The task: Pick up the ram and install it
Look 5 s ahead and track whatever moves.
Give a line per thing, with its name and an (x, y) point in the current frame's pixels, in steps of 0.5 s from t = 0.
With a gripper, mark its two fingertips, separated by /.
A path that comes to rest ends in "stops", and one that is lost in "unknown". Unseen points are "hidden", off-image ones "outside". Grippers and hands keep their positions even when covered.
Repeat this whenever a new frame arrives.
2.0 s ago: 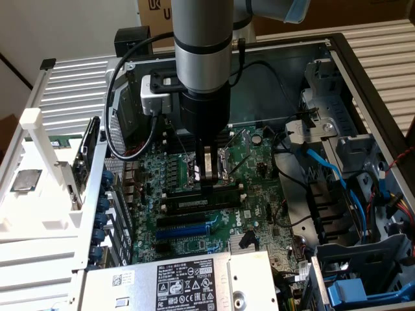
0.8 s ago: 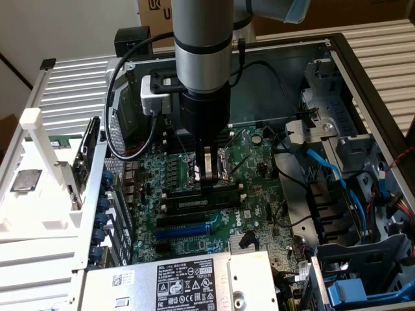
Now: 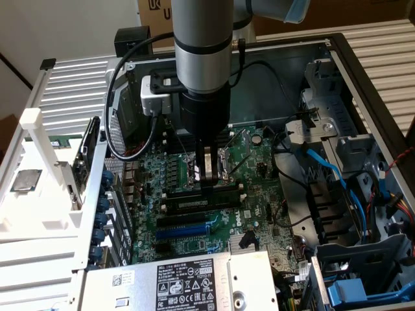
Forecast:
black robot gripper: (207, 195)/(207, 192) (207, 196)/(207, 193) (207, 196)/(207, 193) (207, 196)/(207, 193) (206, 196)/(206, 194) (205, 196)/(205, 194) (205, 197)/(205, 194) (204, 197)/(204, 194) (203, 195)/(203, 192) (202, 193)/(201, 191) (197, 194)/(197, 191)

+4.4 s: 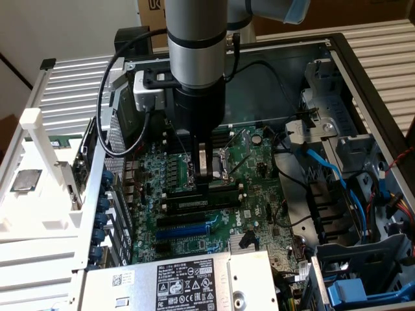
black robot gripper: (203, 193)/(202, 190) (198, 194)/(198, 191) (193, 194)/(193, 192) (189, 195)/(189, 192) (187, 196)/(187, 193) (187, 197)/(187, 195) (187, 198)/(187, 196) (186, 194)/(186, 192) (185, 190)/(185, 187) (185, 187)/(186, 185) (186, 186)/(186, 183)

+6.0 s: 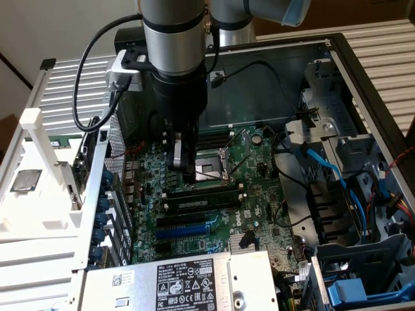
black robot gripper: (189, 183)/(189, 181) (190, 183)/(191, 180) (191, 183)/(192, 180) (192, 182)/(193, 180) (193, 182)/(195, 180) (194, 182)/(196, 179) (195, 182)/(197, 179) (196, 182)/(198, 179) (198, 182)/(199, 179) (199, 182)/(201, 179) (201, 182)/(203, 180)

